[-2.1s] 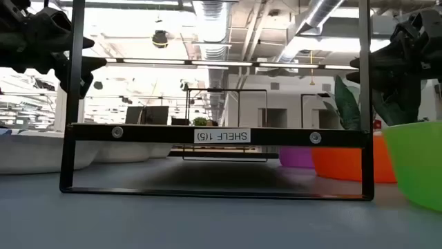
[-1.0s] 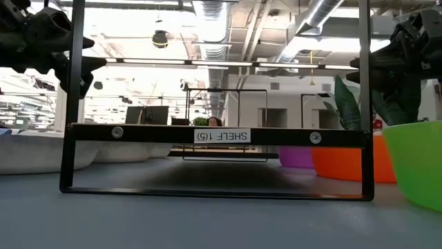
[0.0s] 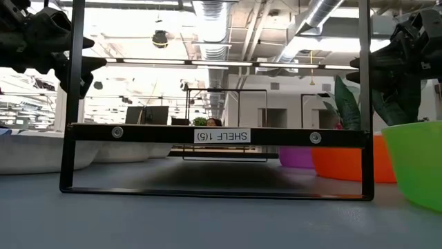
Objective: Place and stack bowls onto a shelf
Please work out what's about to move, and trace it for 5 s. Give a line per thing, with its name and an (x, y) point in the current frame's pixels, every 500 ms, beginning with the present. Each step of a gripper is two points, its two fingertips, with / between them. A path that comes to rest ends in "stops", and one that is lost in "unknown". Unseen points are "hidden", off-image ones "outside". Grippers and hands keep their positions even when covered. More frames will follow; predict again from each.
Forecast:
robot's left gripper: (103, 61)/(92, 45) (103, 61)/(92, 45) (102, 61)/(92, 43) (112, 67)/(109, 49) (116, 72)/(116, 55) (117, 67)/(117, 50) (115, 46)/(113, 21) (119, 27)/(122, 1) (115, 19)/(124, 0) (123, 43)/(132, 27) (127, 45)/(137, 29)
robot's right gripper: (349, 67)/(345, 79) (349, 67)/(345, 79) (349, 67)/(345, 79) (349, 67)/(345, 79) (349, 64)/(345, 77) (346, 55)/(344, 74) (346, 14)/(343, 32) (321, 20)/(326, 35) (290, 27)/(298, 34) (305, 71)/(309, 74) (311, 111)/(308, 112)

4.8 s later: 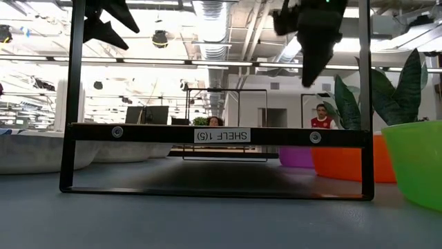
purple plastic bowl: (309, 154) (309, 154) (306, 145) (300, 123) (294, 101) (260, 115) (232, 126) stops
robot's left gripper: (129, 48)/(138, 32) (124, 42)/(133, 26) (124, 41)/(133, 25) (124, 41)/(133, 25) (122, 44)/(131, 28) stops
robot's right gripper: (306, 88)/(307, 90) (301, 125)/(300, 125) (304, 147)/(304, 146) (305, 146)/(305, 146) (286, 87)/(286, 87) (239, 97)/(239, 97) (234, 122)/(234, 122) (233, 123)/(232, 122) (229, 102)/(227, 103) (298, 30)/(301, 40) (350, 112)/(347, 114)

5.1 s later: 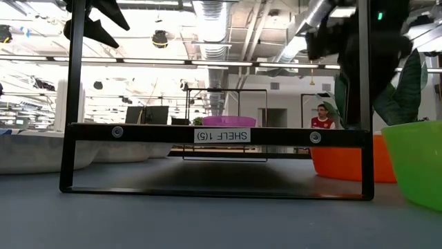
orange plastic bowl: (358, 158) (354, 158) (336, 148) (294, 122) (253, 97) (233, 92) (228, 100) (228, 109) (228, 115) (228, 123) (228, 123)
robot's right gripper: (350, 127)/(347, 125) (341, 151)/(340, 151) (345, 126)/(345, 126) (293, 65)/(294, 65) (255, 78)/(255, 78) (249, 102)/(249, 102) (244, 101)/(244, 101) (240, 108)/(240, 108) (243, 109)/(246, 110) (249, 95)/(254, 98) (359, 74)/(369, 74)

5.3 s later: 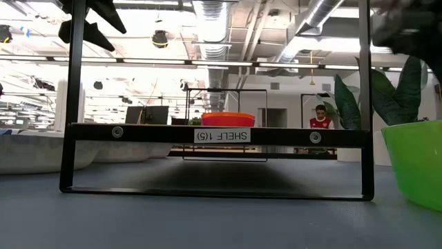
yellow plastic bowl: hidden hidden hidden (376, 74) (292, 61) (240, 81) (230, 97) (228, 104) (227, 119) stops
robot's right gripper: outside outside outside (431, 98)/(432, 98) (305, 64)/(306, 64) (248, 94)/(249, 94) (244, 109)/(245, 110) (244, 109)/(247, 111) (236, 104)/(249, 112) (301, 69)/(315, 77) (433, 93)/(437, 104)

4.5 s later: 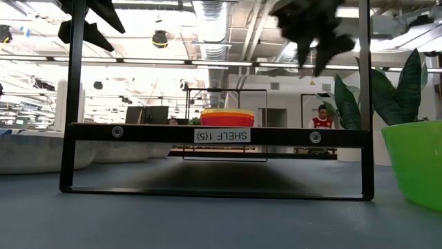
green plastic bowl: (425, 165) (425, 165) (424, 163) (404, 94) (308, 69) (259, 79) (230, 92) (230, 100) (230, 108) (229, 115) (230, 116)
robot's left gripper: (114, 49)/(124, 33) (114, 49)/(124, 33) (114, 49)/(124, 32) (113, 50)/(123, 33) (113, 50)/(123, 33) (113, 50)/(123, 34) (113, 50)/(123, 34) (113, 50)/(124, 34) (113, 50)/(124, 34) (115, 55)/(126, 40) (98, 88)/(113, 80)
robot's right gripper: (301, 69)/(315, 77) (433, 93)/(437, 104) outside outside (319, 79)/(320, 79) (258, 78)/(259, 78) (246, 101)/(247, 101) (247, 111)/(248, 112) (245, 111)/(248, 113) (238, 96)/(250, 104) (228, 40)/(238, 52)

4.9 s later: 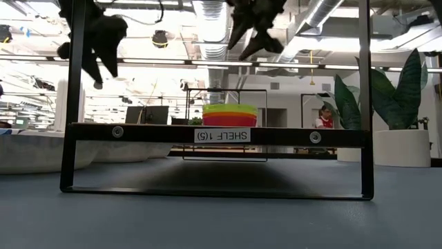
white paper bowl: (116, 149) (116, 149) (116, 149) (116, 149) (116, 149) (116, 148) (115, 147) (114, 148) (117, 139) (124, 125) (186, 36)
robot's left gripper: (102, 83)/(116, 77) (100, 92)/(117, 77) (97, 81)/(114, 65) stops
robot's right gripper: (229, 48)/(239, 60) (191, 33)/(197, 45) (151, 77)/(153, 79) (135, 114)/(135, 112) (145, 137)/(142, 131) (144, 144)/(141, 139) (149, 149)/(145, 143) (144, 145)/(141, 139) (144, 143)/(144, 143) (143, 108)/(143, 108) (207, 7)/(207, 7)

